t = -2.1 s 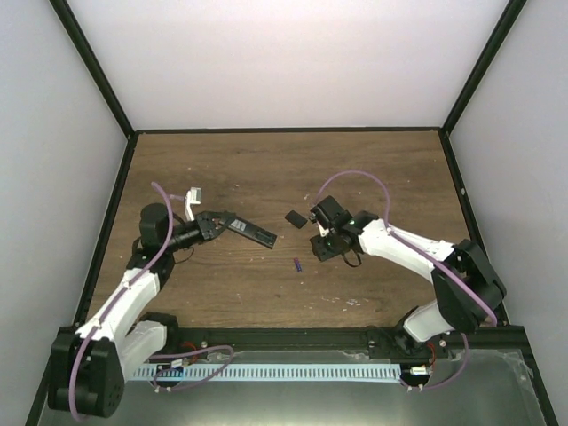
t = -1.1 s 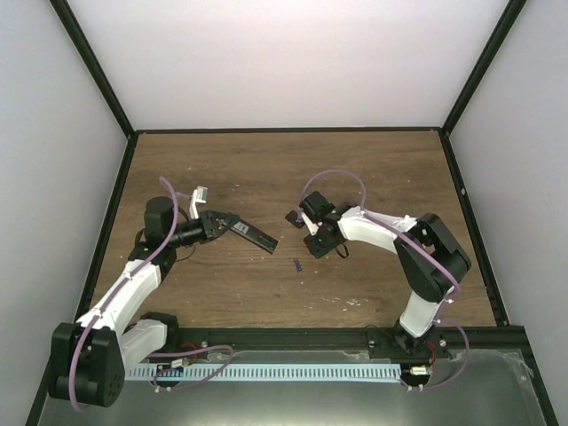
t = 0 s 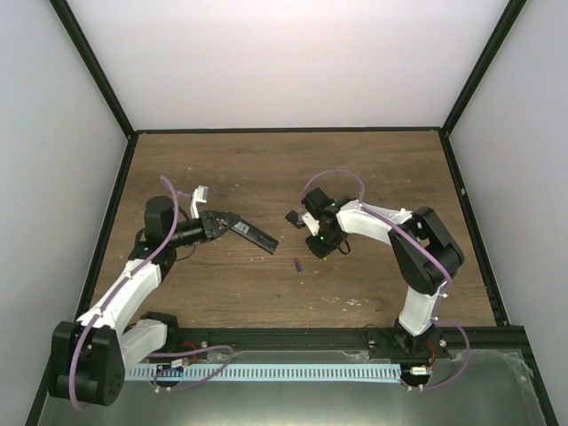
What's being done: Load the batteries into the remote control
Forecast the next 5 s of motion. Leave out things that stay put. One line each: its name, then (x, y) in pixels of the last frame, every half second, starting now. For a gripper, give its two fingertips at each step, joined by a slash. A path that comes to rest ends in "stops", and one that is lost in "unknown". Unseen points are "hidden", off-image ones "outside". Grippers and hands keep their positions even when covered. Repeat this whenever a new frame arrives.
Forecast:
black remote control: (253, 234) (255, 232) (257, 228) (258, 223) (258, 222) (258, 221) (257, 220) (257, 218) (257, 216) (258, 218) (259, 222)
green battery: (323, 255) hidden hidden (277, 227) (274, 229) (273, 231) (273, 231) (272, 229) (272, 227) (273, 229) (272, 232)
robot's left gripper: (241, 219)/(241, 219) (242, 217)/(242, 216) (244, 214)/(244, 213) (246, 207)/(246, 206) stops
robot's right gripper: (318, 252)/(322, 250) (322, 241)/(323, 240) (291, 197)/(292, 196) (273, 223)/(273, 222) (268, 222)/(268, 221) (269, 227)/(269, 225) (268, 233)/(269, 229) (269, 231)/(270, 226) (267, 228)/(270, 219) (267, 221)/(275, 203) (269, 206)/(282, 191)

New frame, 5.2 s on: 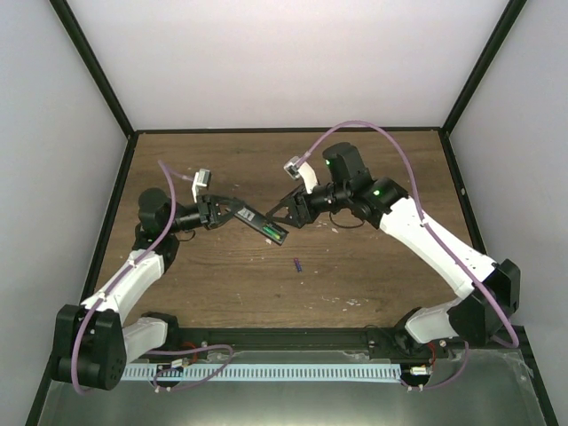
robot's right gripper: (269, 215)/(281, 203) (267, 225)/(278, 219) (265, 226)/(273, 223) (264, 224)/(270, 222) (264, 226)/(270, 224) (264, 227)/(269, 225) (264, 227)/(269, 225) (265, 230)/(269, 228) stops

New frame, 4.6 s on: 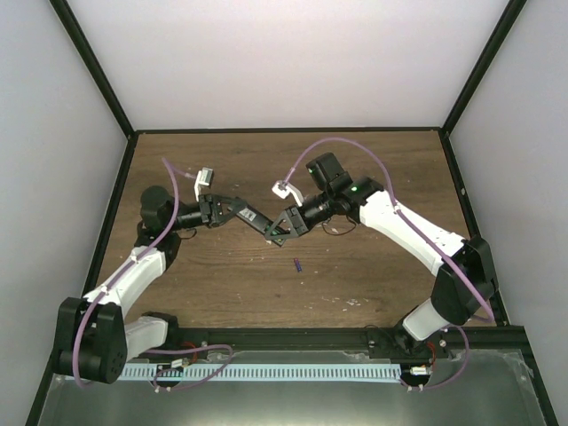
robot's right gripper: (267, 236)/(271, 233) (266, 232)/(271, 230) (269, 219)/(277, 215) (272, 218)/(281, 214) (271, 220)/(280, 217) (270, 222)/(278, 218) (269, 225)/(277, 220) (270, 225)/(278, 220) (268, 221)/(277, 218) (267, 225)/(274, 224) (267, 226)/(273, 225)

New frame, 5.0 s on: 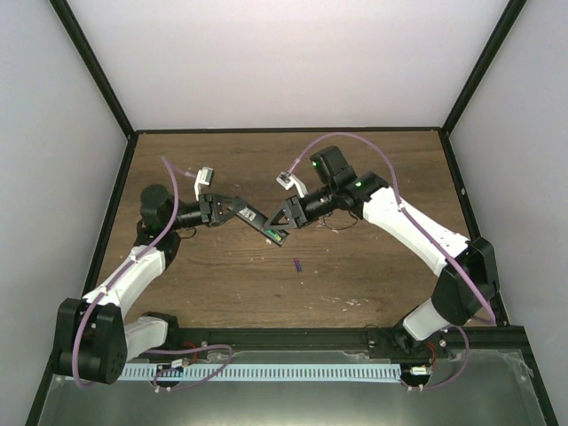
black remote control: (259, 223) (259, 223) (259, 223) (258, 221) (257, 219) (257, 218) (257, 218) (257, 218) (257, 218) (253, 217) (247, 225)
green battery: (273, 234) (273, 234) (273, 235) (273, 234) (272, 231) (272, 230) (272, 230) (272, 230) (272, 229) (268, 227) (261, 234)
robot's left gripper: (248, 206)/(248, 205) (248, 206)/(248, 206) (248, 205)/(248, 205) (248, 204)/(248, 204) (247, 202)/(247, 201) (247, 201)/(246, 201) (246, 201)/(246, 201) (246, 201)/(246, 201) (246, 201)/(246, 200) (241, 199)/(241, 199) (234, 210)/(234, 209)
robot's right gripper: (267, 226)/(273, 225) (266, 228)/(271, 227) (266, 229)/(270, 228) (269, 233)/(272, 232) (273, 233)/(276, 231) (275, 230)/(279, 228) (277, 230)/(279, 228) (277, 230)/(280, 229) (278, 230)/(280, 229) (284, 222)/(291, 217) (305, 249)/(318, 245)

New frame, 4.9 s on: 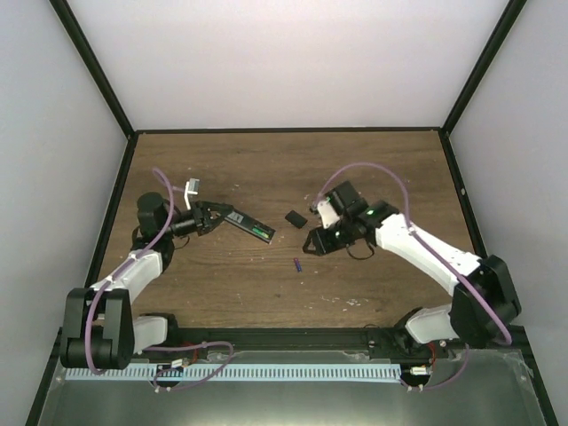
black remote control: (248, 225) (246, 225) (245, 225) (243, 225) (243, 227) (244, 234) (251, 243) (255, 242) stops
green battery: (261, 233) (259, 234) (258, 234) (257, 234) (257, 236) (257, 243) (264, 254) (268, 253) stops
purple battery: (297, 264) (297, 264) hidden hidden hidden (279, 229) (273, 244) (274, 249) stops
robot's left gripper: (234, 210)/(234, 209) (233, 212)/(233, 212) (232, 212)/(232, 212) (231, 212)/(232, 212) (231, 213)/(231, 212) (232, 220)/(233, 219) (244, 230)/(244, 230) (246, 226)/(246, 226) stops
robot's right gripper: (305, 248)/(318, 244) (302, 268)/(313, 263) (298, 270)/(307, 265) (297, 268)/(304, 265) (300, 267)/(301, 266) (288, 238)/(289, 237) (278, 248)/(279, 247) (278, 253)/(280, 252) (279, 254)/(281, 253) (277, 251)/(279, 249) (275, 250)/(279, 246)

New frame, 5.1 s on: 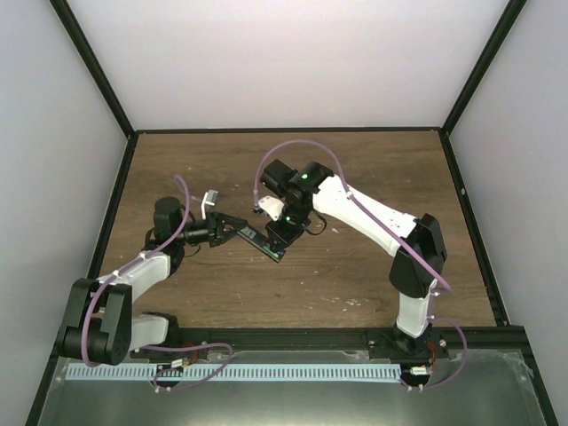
black remote control: (259, 241) (259, 241) (259, 231) (257, 225) (257, 221) (257, 221) (256, 220) (255, 219) stops
green battery: (272, 251) (272, 251) (272, 242) (272, 234) (272, 230) (272, 230) (271, 229) stops
purple battery: (276, 248) (276, 248) (276, 238) (275, 231) (275, 226) (275, 225) (275, 225) (274, 224) stops
robot's left gripper: (248, 226)/(248, 225) (248, 225)/(248, 224) (247, 217)/(247, 216) (245, 210)/(245, 209) (244, 207)/(244, 207) stops
robot's right gripper: (274, 249)/(279, 245) (266, 238)/(278, 228) (289, 227)/(303, 225) (283, 220)/(292, 222) (283, 223)/(289, 227) (283, 224)/(288, 227) (283, 226)/(286, 228) (282, 226)/(284, 227) (281, 226)/(283, 227) (280, 224)/(282, 225) (278, 223)/(280, 223)

